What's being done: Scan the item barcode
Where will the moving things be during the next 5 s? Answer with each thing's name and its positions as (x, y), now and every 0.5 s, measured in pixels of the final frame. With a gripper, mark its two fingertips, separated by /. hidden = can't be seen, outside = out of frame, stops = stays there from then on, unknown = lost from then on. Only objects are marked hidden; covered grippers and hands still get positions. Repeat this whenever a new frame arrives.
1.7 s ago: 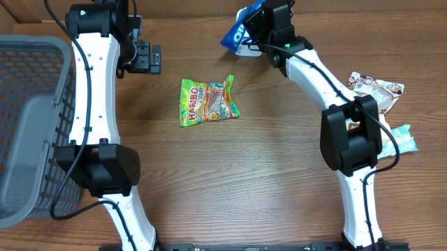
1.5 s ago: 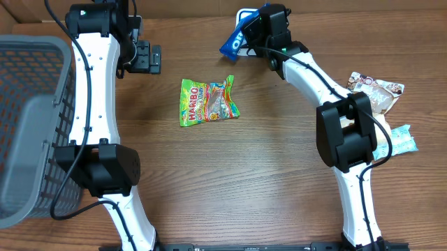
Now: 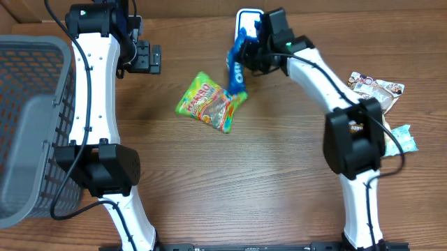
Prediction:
blue Oreo pack: (237, 63) (307, 95) (343, 116) (339, 115) stops
green Haribo candy bag: (210, 102) (212, 103) (212, 104) (212, 104) (212, 104) (212, 104) (212, 104) (212, 104) (215, 106) (221, 113) (228, 116)
robot's right gripper: (238, 59)/(238, 59) (333, 70)/(333, 70) (351, 95)/(371, 105) (314, 52)/(333, 62) (232, 82)/(254, 78) (230, 107)/(249, 104) (240, 118)/(265, 117) (225, 88)/(247, 78) (230, 102)/(241, 99) (233, 127)/(249, 126) (226, 109)/(243, 111)

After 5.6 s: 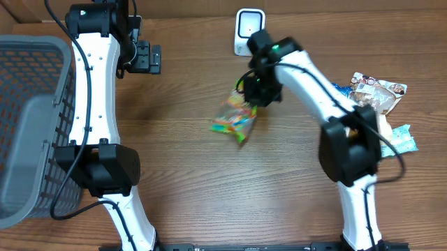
green Haribo candy bag: (236, 114) (246, 118) (256, 121) (263, 123) (260, 123) (246, 127) (239, 133) (234, 138) (234, 138) (235, 136) (240, 121)
robot's right gripper: (252, 105)/(252, 105) (288, 94)/(288, 94) (210, 138)/(229, 130) (253, 100)/(277, 99) (259, 115)/(273, 116) (230, 134)/(245, 131) (246, 110)/(268, 111) (250, 144)/(270, 148) (229, 159)/(247, 161) (239, 158)/(255, 157) (270, 114)/(282, 105)

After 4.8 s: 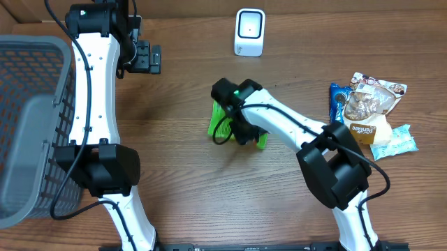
green Haribo candy bag: (239, 124) (242, 116) (245, 108) (249, 100) (257, 100) (261, 101) (262, 102) (263, 102) (262, 102) (255, 99) (247, 95)
robot's right gripper: (249, 137)/(264, 129) (261, 93)/(283, 89) (244, 97)/(268, 111) (255, 114)/(279, 115) (275, 103)/(301, 97) (245, 74)/(274, 72) (252, 90)/(281, 90) (264, 92)/(290, 96) (266, 95)/(292, 108) (252, 85)/(272, 99) (256, 87)/(260, 89)

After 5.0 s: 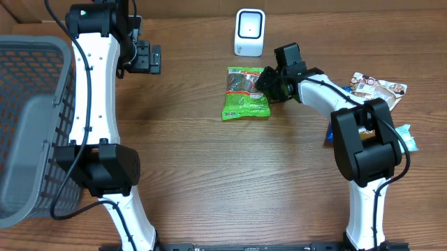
green Haribo candy bag: (247, 93) (253, 114) (261, 94) (271, 83) (272, 66) (262, 46) (265, 48) (270, 56) hidden (270, 29) (277, 25)
robot's right gripper: (257, 86)/(261, 89) (259, 100)/(259, 100) (259, 81)/(259, 81) (268, 74)/(268, 74) (262, 51)/(262, 51) (270, 32)/(270, 32) (268, 24)/(268, 24) (275, 39)/(275, 39) (269, 6)/(269, 6) stops

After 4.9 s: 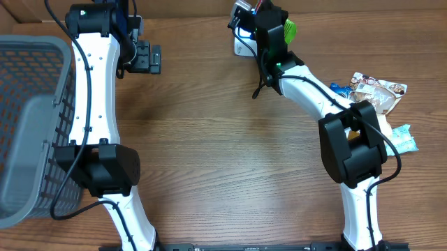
green Haribo candy bag: (276, 25) (284, 22) (286, 24) (278, 29) (270, 33) (264, 37) (265, 39) (278, 49) (294, 60) (304, 66) (312, 70)
robot's right gripper: (269, 4)/(269, 3) outside (280, 1)/(280, 1) (269, 6)/(269, 6) (255, 11)/(255, 11) (243, 15)/(243, 15) (236, 17)/(239, 14) (217, 53)/(247, 45) (258, 44)/(290, 43) (287, 49)/(315, 51) (297, 68)/(297, 68)

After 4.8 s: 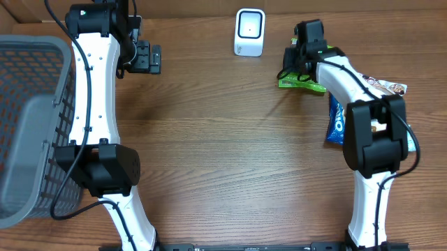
blue Oreo pack: (339, 114) (337, 118) (343, 117) (348, 116) stops
green Haribo candy bag: (304, 66) (323, 77) (327, 83) (330, 88) stops
beige and brown snack pouch: (371, 109) (379, 114) (384, 117) (388, 120) stops
robot's right gripper: (294, 62)/(294, 62) (317, 86)/(317, 87) (323, 92)/(333, 95) (374, 62)/(422, 73) (395, 119)/outside (402, 106)/outside (360, 123)/(399, 128) (344, 136)/(379, 138) (340, 139)/(375, 141) stops

